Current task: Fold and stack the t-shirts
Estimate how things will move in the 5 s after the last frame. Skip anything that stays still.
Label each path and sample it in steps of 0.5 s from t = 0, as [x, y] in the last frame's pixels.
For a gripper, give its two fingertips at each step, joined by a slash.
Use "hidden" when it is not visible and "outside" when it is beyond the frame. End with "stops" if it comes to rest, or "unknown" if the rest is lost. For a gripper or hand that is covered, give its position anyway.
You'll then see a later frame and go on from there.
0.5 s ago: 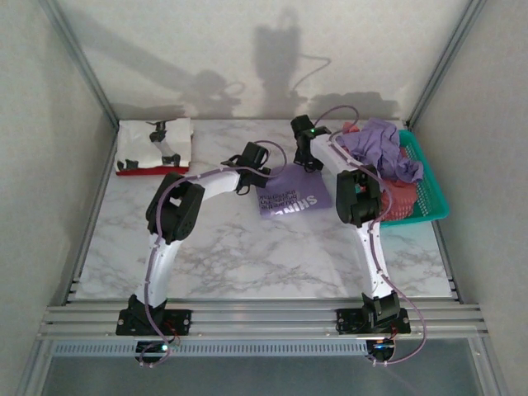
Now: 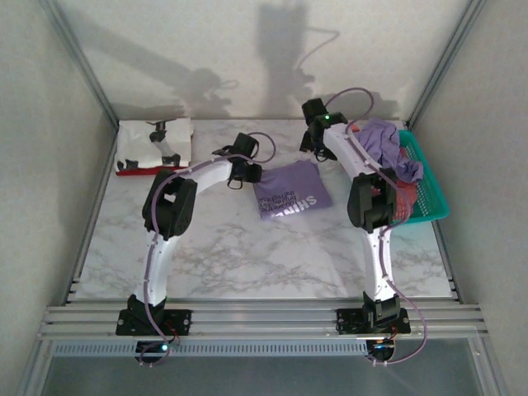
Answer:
folded purple t-shirt with white lettering: [292, 189] [291, 189] [291, 188] [280, 185] [261, 180] [243, 175] [224, 161] [204, 142] [195, 138] [182, 131] [173, 125]
robot's left gripper: [247, 174]/[257, 176] [241, 173]/[257, 169] [248, 199]/[265, 194] [262, 199]/[271, 197] [259, 184]/[259, 184] [218, 171]/[219, 172] [198, 144]/[198, 144] [187, 123]/[187, 123] [179, 121]/[179, 122] [173, 113]/[173, 114] [160, 105]/[160, 105]
robot's right gripper: [311, 149]/[331, 155] [306, 175]/[324, 181] [304, 189]/[320, 195] [304, 190]/[318, 197] [307, 185]/[324, 192] [313, 183]/[332, 190] stops

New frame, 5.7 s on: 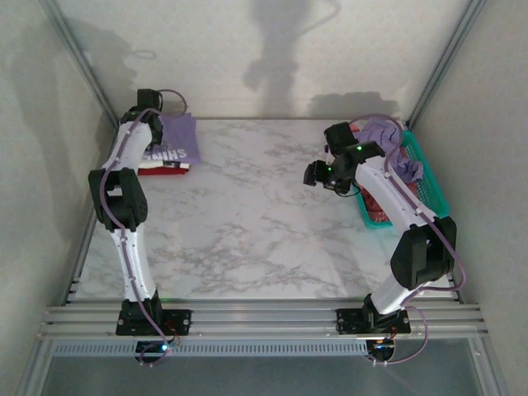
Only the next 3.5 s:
folded purple t-shirt with white lettering: [166, 139] [162, 139] [158, 139] stops
robot's left gripper: [142, 135]/[142, 135] [135, 131]/[136, 131] [121, 125]/[135, 127] [107, 114]/[140, 109] [152, 188]/[182, 185] [132, 201]/[163, 193] [134, 202]/[163, 194] [139, 186]/[168, 180]
robot's right gripper: [309, 183]/[329, 188] [305, 187]/[325, 191] [300, 186]/[320, 190] [300, 185]/[329, 190] [334, 197]/[366, 197] [349, 195]/[380, 198] [348, 187]/[378, 190] [347, 176]/[375, 179]

